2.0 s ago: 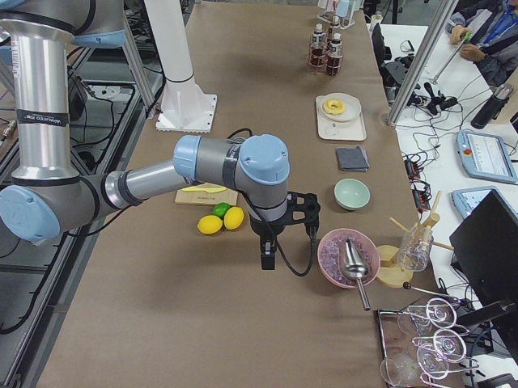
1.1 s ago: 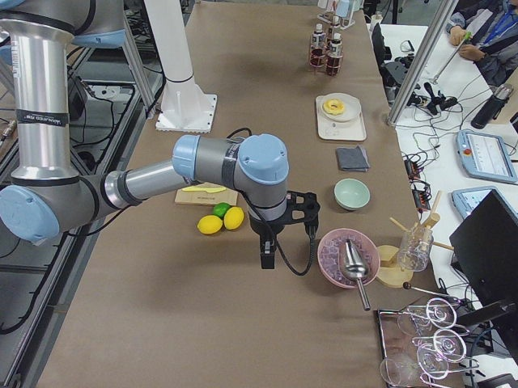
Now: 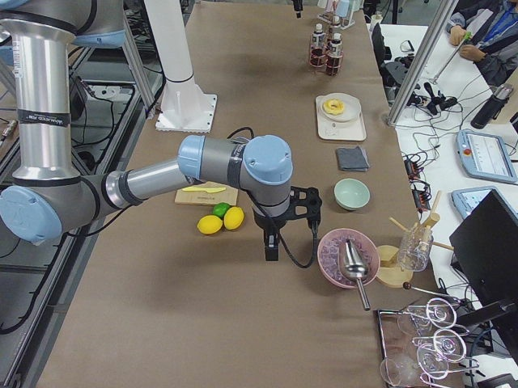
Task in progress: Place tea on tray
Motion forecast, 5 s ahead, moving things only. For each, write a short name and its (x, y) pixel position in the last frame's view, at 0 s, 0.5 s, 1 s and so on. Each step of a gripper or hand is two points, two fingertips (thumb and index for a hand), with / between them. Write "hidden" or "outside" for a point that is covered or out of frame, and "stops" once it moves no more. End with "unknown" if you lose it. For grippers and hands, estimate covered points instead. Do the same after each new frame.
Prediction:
dark tea bottle with white cap: (317, 47) (317, 47) (317, 47) (317, 47) (317, 47) (318, 43) (320, 39) (320, 36) (317, 38) (313, 40) (304, 52)
robot's left gripper: (302, 13)/(300, 19) (309, 23)/(307, 30) (316, 28)/(313, 35) (317, 30)/(314, 35) (318, 28)/(316, 34) (319, 30)/(318, 33) (321, 28)/(320, 31) (324, 11)/(323, 13) outside (321, 4)/(320, 6) (302, 38)/(302, 41)
robot's right gripper: (273, 224)/(273, 256) (274, 221)/(275, 253) (276, 219)/(278, 250) (277, 219)/(278, 250) (276, 219)/(278, 250) (276, 219)/(277, 251) (276, 220)/(277, 251) (275, 220)/(276, 251) (275, 221)/(276, 252) (284, 212)/(283, 242) (291, 202)/(290, 230)

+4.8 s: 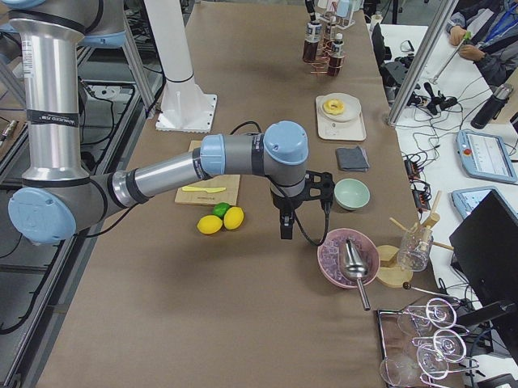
dark tea bottle with white cap: (312, 40) (295, 64) (278, 88) (273, 96) (270, 99) stops
hand on the left: (465, 34)/(468, 32) (465, 34)/(468, 32) (465, 34)/(468, 32) (465, 34)/(468, 32) (465, 34)/(468, 32) (464, 34)/(467, 32) (464, 34)/(467, 32) (462, 35)/(462, 35) (460, 37)/(455, 39) stops
robot's left gripper: (314, 21)/(314, 24) (288, 57)/(288, 60) (276, 77)/(275, 81) (273, 83)/(272, 87) (272, 81)/(271, 88) (285, 61)/(282, 71) (301, 34)/(297, 43) (306, 22)/(301, 31) stops
robot's right gripper: (289, 206)/(288, 235) (292, 199)/(291, 227) (292, 198)/(291, 226) (292, 198)/(291, 226) (296, 192)/(295, 220) (315, 151)/(311, 176) (313, 93)/(302, 112) (290, 67)/(281, 82) (279, 64)/(275, 76) (277, 69)/(276, 80) (274, 75)/(274, 84)

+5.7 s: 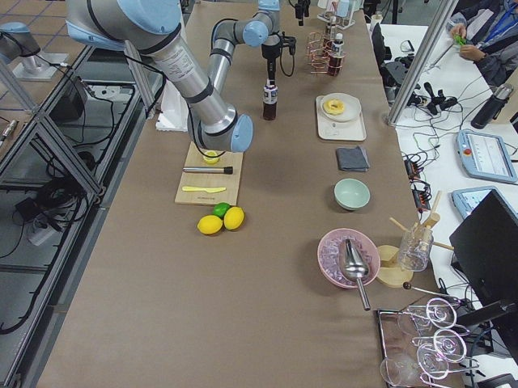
dark tea bottle with white cap: (270, 99) (297, 102) (325, 105) (345, 109) (347, 114) (346, 116) (345, 116) (344, 116) (344, 116) (344, 116) hidden
robot's left gripper: (307, 20)/(302, 28) (307, 20)/(302, 28) (307, 20)/(303, 28) (308, 20)/(303, 28) (309, 19)/(305, 27) (310, 18)/(306, 27) (310, 18)/(306, 26) (310, 18)/(306, 26) (314, 12)/(311, 20) outside/(314, 2) outside
robot's right gripper: (272, 80)/(271, 86) (276, 79)/(276, 83) (315, 78)/(315, 82) (354, 91)/(355, 95) (356, 95)/(357, 99) (352, 93)/(353, 98) (351, 94)/(352, 98) (351, 89)/(353, 99) (354, 86)/(357, 101) (347, 115)/(353, 133) (321, 166)/(331, 188)

